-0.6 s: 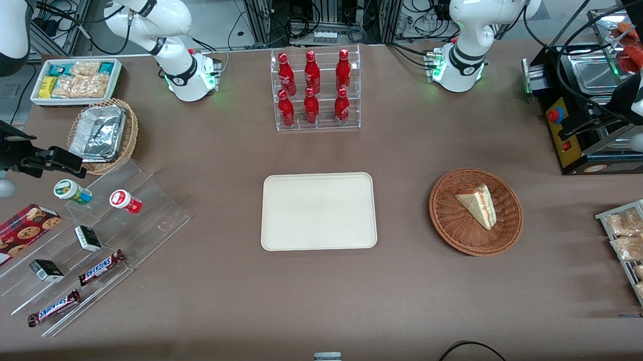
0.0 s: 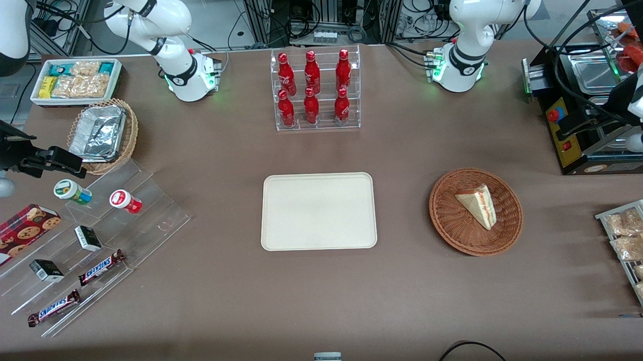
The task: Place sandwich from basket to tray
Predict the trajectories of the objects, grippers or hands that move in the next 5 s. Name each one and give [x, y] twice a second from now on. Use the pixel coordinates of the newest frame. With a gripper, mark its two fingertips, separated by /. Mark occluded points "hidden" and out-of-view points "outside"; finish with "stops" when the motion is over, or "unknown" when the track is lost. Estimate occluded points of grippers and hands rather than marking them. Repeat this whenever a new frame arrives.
triangular sandwich: [479, 206] [479, 206] [479, 206] [479, 206] [479, 206] [479, 206] [479, 206] [479, 207] [483, 206] [464, 204] [435, 202]
gripper: [559, 137]/[601, 130] [534, 151]/[571, 145] [516, 167]/[549, 162] [509, 185]/[537, 172] [488, 189]/[514, 176] [477, 196]/[501, 183] [472, 207]/[494, 193] [472, 209]/[484, 199] [477, 206]/[483, 201] [475, 198]/[479, 196] [431, 193]/[436, 191]

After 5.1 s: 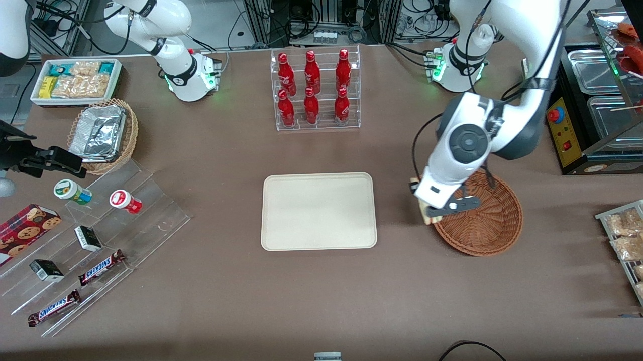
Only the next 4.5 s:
triangular sandwich: [431, 202] [385, 206] [349, 209] [341, 209] [340, 211] [340, 211] [340, 211] hidden hidden [340, 211]
gripper: [426, 192]/[430, 191] [381, 199]/[386, 199] [350, 200]/[354, 201] [343, 202]/[347, 202] [340, 205]/[344, 205] [334, 205]/[351, 206] [332, 211]/[359, 212] [347, 218]/[377, 217] [394, 223]/[428, 219] [454, 211]/[491, 206]

